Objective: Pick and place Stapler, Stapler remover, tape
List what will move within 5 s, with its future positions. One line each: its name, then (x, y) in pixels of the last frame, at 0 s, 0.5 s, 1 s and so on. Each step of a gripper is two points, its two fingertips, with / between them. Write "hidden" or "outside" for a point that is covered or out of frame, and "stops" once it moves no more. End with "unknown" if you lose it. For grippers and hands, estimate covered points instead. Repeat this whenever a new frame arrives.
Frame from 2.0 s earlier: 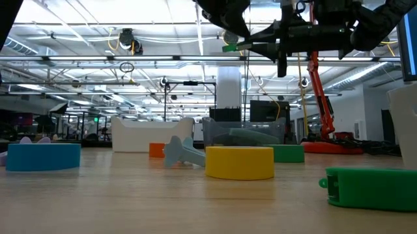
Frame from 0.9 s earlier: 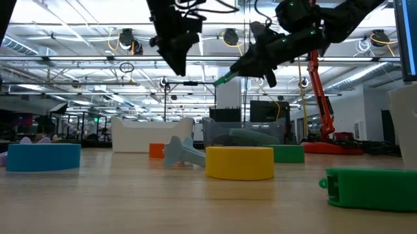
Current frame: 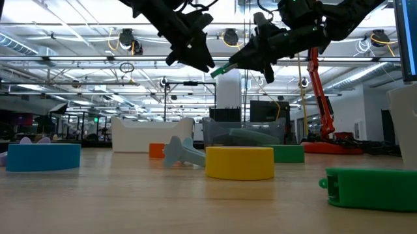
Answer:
small green staple remover: (224, 70) (224, 60) (228, 59) (229, 56) (231, 54) (232, 54) (235, 74) (228, 95) (218, 111) (224, 122) (224, 126)
robot's left gripper: (209, 72)/(214, 68) (210, 71)/(215, 67) (211, 70)/(216, 65) (218, 65)/(224, 60) (227, 60)/(233, 54) (227, 59)/(233, 53) (202, 83)/(209, 79) (181, 93)/(188, 92) (184, 94)/(189, 91) (160, 64)/(164, 57) (151, 60)/(154, 53)
robot's right gripper: (230, 60)/(231, 64) (228, 51)/(229, 55) (228, 50)/(229, 54) (227, 45)/(228, 50) (227, 44)/(228, 48) (226, 46)/(227, 51) (232, 69)/(234, 72) (225, 91)/(227, 94) (214, 104)/(217, 106) (219, 117)/(222, 119) (215, 122)/(218, 124)

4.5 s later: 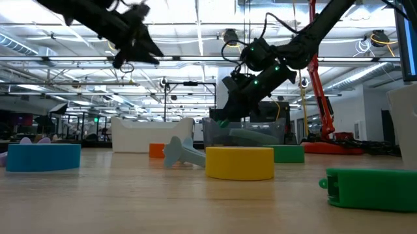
small green staple remover: (224, 122) (224, 126) (223, 130) (223, 131) (223, 138) hidden hidden hidden hidden hidden hidden
robot's left gripper: (160, 64)/(164, 57) (151, 60)/(154, 53) (150, 62)/(154, 55) (149, 63)/(153, 56) (149, 63)/(153, 56) (150, 61)/(153, 54) (164, 23)/(166, 11) outside outside (299, 36)/outside (319, 8)/outside
robot's right gripper: (219, 117)/(222, 119) (215, 122)/(218, 124) (215, 123)/(218, 125) (215, 124)/(219, 126) (214, 122)/(220, 124) (243, 87)/(244, 88) (296, 72)/(296, 73) (305, 66)/(305, 66) stops

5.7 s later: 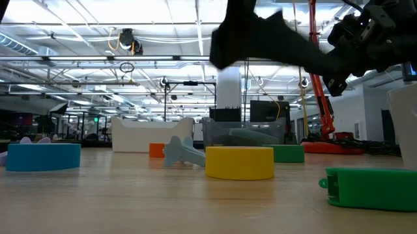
green mini stapler: (372, 189) (372, 189) (372, 189) (372, 189) (356, 186) (322, 116) (287, 46) (253, 25) (222, 79) (222, 111) (223, 119)
robot's left gripper: (334, 57)/outside (314, 135)/(411, 79) (309, 183)/(408, 166) (323, 184)/outside (314, 185)/(360, 188) (357, 178)/(373, 177) (315, 28)/(322, 19) (255, 33)/(259, 31) (225, 86)/(227, 86) (225, 117)/(227, 116) (225, 127)/(227, 127)
robot's right gripper: (305, 69)/(305, 69) (305, 71)/(304, 71) (303, 72)/(303, 72) (303, 72)/(303, 73) (303, 72)/(303, 73) (301, 74)/(301, 74) (300, 69)/(300, 69) (299, 64)/(299, 64) stops

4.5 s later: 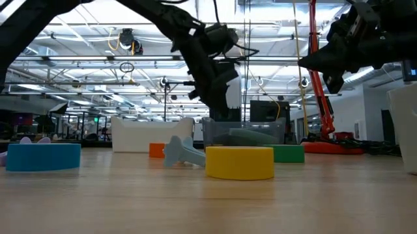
green mini stapler: (222, 111) (223, 119) (224, 127) (224, 134) (225, 139) hidden hidden hidden hidden hidden hidden
robot's left gripper: (225, 117)/(227, 116) (225, 127)/(227, 127) (226, 131)/(229, 131) (225, 131)/(232, 131) (220, 106)/(232, 101) (202, 50)/(213, 36) (136, 72)/(141, 56) (107, 90)/(104, 90) (94, 102)/(79, 105) (87, 135)/(59, 142) (94, 145)/(63, 154)
robot's right gripper: (299, 64)/(298, 64) (299, 64)/(298, 64) (299, 64)/(299, 64) (299, 63)/(299, 64) (300, 58)/(300, 59) (305, 45)/(305, 45) stops

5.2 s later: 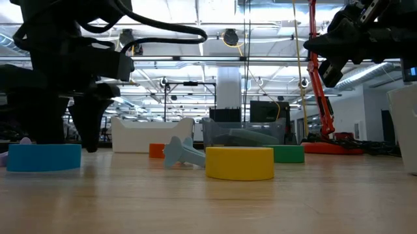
blue tape roll: (44, 158) (47, 154) (111, 103) (191, 40) (248, 6) (255, 10) (256, 7) (256, 5) (257, 4) (256, 8) (257, 8)
robot's left gripper: (92, 151)/(61, 162) (68, 159)/(63, 160) (124, 113)/(123, 112) (215, 11)/(216, 9) (246, 12)/(248, 10) (251, 20)/(253, 18) (252, 18)/(254, 16) (253, 11)/(255, 8) (250, 8)/(253, 6) (249, 12)/(251, 10) (248, 14)/(251, 13)
robot's right gripper: (305, 45)/(305, 46) (304, 46)/(303, 47) (303, 35)/(303, 36) (307, 3)/(301, 13) outside/(284, 2) outside/(265, 8) outside/(264, 4) outside/(263, 4) outside/(261, 11) outside/(261, 8) outside/(257, 5)

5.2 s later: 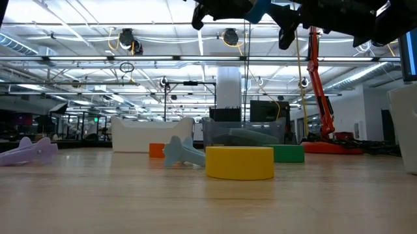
robot's left gripper: (250, 14)/(252, 12) (252, 15)/(255, 11) (241, 14)/(251, 7) (209, 35)/(219, 26) (205, 42)/(215, 34) (204, 44)/(213, 37) (204, 46)/(213, 40) (193, 51)/(202, 43) (178, 46)/(185, 35) stops
robot's right gripper: outside/(258, 2) outside outside outside outside outside outside outside outside outside outside

